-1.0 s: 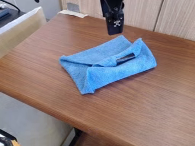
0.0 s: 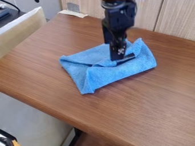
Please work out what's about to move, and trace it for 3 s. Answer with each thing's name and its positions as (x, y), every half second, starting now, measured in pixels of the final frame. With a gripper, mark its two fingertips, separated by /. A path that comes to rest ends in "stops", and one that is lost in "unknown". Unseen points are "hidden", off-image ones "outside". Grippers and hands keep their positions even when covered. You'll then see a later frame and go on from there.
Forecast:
blue cloth: (108, 63) (108, 63) (109, 63) (112, 61) (115, 64) (119, 73) (122, 79)
black robot gripper: (118, 59)/(110, 44) (118, 63)/(115, 55) (120, 58)/(119, 56) (134, 58)/(132, 55) (147, 70)/(145, 68) (149, 93)/(148, 90) (152, 109)/(150, 105)

